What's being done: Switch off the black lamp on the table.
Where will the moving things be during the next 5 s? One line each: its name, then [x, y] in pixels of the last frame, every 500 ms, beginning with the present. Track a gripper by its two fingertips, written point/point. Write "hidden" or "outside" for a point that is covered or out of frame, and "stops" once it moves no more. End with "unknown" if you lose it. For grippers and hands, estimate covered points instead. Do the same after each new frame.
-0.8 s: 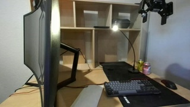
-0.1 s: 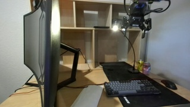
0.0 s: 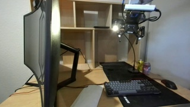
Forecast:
gripper: [136, 44]/[121, 42] [133, 48]/[119, 46] [131, 61]/[121, 58] [130, 62]/[120, 59] [120, 64]/[115, 59] [120, 66]/[116, 62] [114, 68]/[113, 64] [113, 69]/[112, 65] [111, 70]/[111, 66] [110, 71]/[110, 67] [111, 70]/[111, 68]

